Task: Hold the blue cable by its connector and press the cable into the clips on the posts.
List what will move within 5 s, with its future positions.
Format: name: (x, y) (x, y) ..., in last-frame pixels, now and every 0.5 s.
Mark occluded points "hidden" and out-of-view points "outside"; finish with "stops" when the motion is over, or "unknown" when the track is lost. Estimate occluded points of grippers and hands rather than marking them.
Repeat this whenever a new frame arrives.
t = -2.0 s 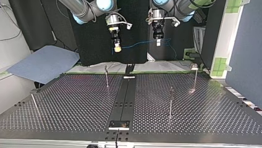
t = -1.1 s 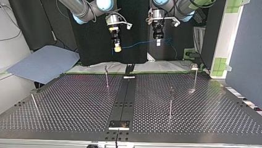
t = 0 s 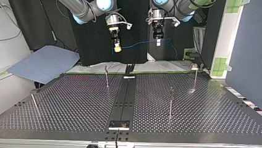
blue cable: (154, 41) (154, 41) (154, 41) (154, 39) (155, 38) (155, 35) (155, 35) (155, 35) (156, 40) (157, 50) (159, 62)
robot's left gripper: (158, 45) (158, 45) (158, 45) (159, 43) (160, 41) (160, 38) (160, 37) (161, 38) (165, 44) (171, 59) (170, 72)
robot's right gripper: (118, 48) (118, 48) (118, 48) (118, 48) (119, 44) (119, 44) (119, 45) (121, 50) (124, 53) (127, 56) (128, 60)

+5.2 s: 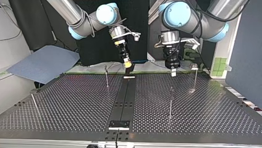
blue cable: (160, 66) (163, 70) (167, 74) (168, 77) (166, 78) (167, 81) (167, 85) (168, 87) (168, 87) (168, 87) (168, 90)
robot's left gripper: (174, 75) (180, 77) (187, 80) (189, 83) (183, 83) (185, 87) (184, 90) (187, 94) (185, 97) (185, 101) (184, 103)
robot's right gripper: (128, 63) (128, 73) (128, 81) (126, 83) (130, 85) (132, 87) (130, 90) (130, 92) (130, 93) (131, 95) (127, 98)

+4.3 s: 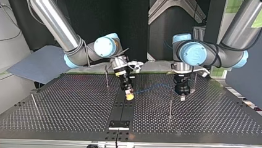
blue cable: (167, 86) (168, 89) (168, 92) (168, 94) (169, 95) (168, 93) (167, 91) stops
robot's left gripper: (183, 100) (183, 100) (186, 103) (189, 101) (189, 98) (185, 94) (179, 91) (177, 87) (177, 87) (175, 87) (173, 86)
robot's right gripper: (131, 95) (128, 97) (126, 99) stops

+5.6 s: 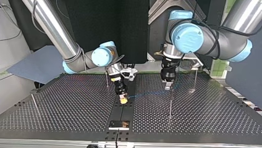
blue cable: (165, 92) (165, 92) (165, 92) (165, 92) (165, 92) (165, 92) (165, 93) (165, 93) (165, 93) (164, 90) (162, 87)
robot's left gripper: (166, 86) (165, 88) (162, 88) (161, 97) (160, 96) (161, 99) (162, 100) (163, 99) (161, 100) (151, 94) (144, 86)
robot's right gripper: (125, 98) (124, 98) (124, 98) (125, 98) (124, 98) (124, 98) (125, 98) (125, 98) (123, 97) (116, 88) (109, 85)

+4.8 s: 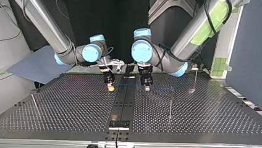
blue cable: (163, 88) (161, 86) (160, 84) (158, 83) (157, 81) (157, 79) (156, 76) (156, 76) (155, 78) (154, 80) (153, 83)
robot's left gripper: (147, 89) (140, 84) (138, 80) (129, 73) (123, 68) (118, 66) (119, 64) (118, 61) (115, 64) (113, 65) (110, 67)
robot's right gripper: (112, 86) (107, 81) (103, 69) (97, 62) (95, 64) (96, 61) (97, 62) (95, 62) (91, 65) (88, 68) (87, 68)

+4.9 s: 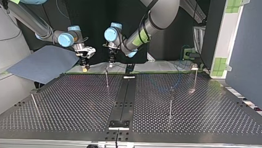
blue cable: (153, 83) (153, 83) (153, 84) (153, 85) (152, 87) (152, 90) (151, 92) (151, 91) (151, 91) (151, 86) (151, 86)
robot's left gripper: (111, 67) (110, 68) (111, 69) (113, 75) (115, 76) (118, 81) (117, 81) (119, 79) (119, 79) (113, 70) (112, 65)
robot's right gripper: (86, 68) (85, 70) (87, 72) (87, 73) (86, 74) (84, 77) (84, 77) (83, 78) (85, 76) stops

